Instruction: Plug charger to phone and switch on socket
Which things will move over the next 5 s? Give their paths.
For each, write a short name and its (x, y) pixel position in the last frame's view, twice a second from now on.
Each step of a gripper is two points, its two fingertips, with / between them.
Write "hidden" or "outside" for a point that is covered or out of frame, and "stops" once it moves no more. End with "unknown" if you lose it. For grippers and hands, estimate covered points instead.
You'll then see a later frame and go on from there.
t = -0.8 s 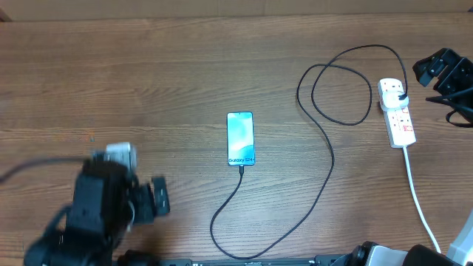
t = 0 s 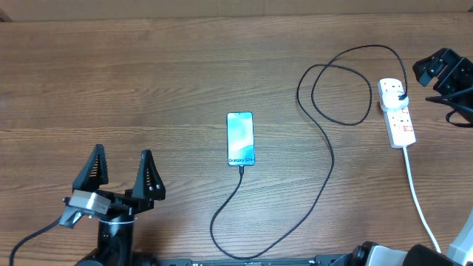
robot's left gripper: (102, 144)/(146, 148) (102, 148)/(140, 143) (118, 161)/(153, 153) stops
robot's right gripper: (415, 71)/(452, 95) (415, 71)/(452, 95) (415, 71)/(451, 95) (415, 71)/(451, 95) (415, 71)/(451, 95) (415, 71)/(452, 95) (419, 64)/(456, 87) (394, 47)/(439, 54) (339, 111)/(379, 102) (335, 139)/(372, 135) (338, 149)/(375, 148)

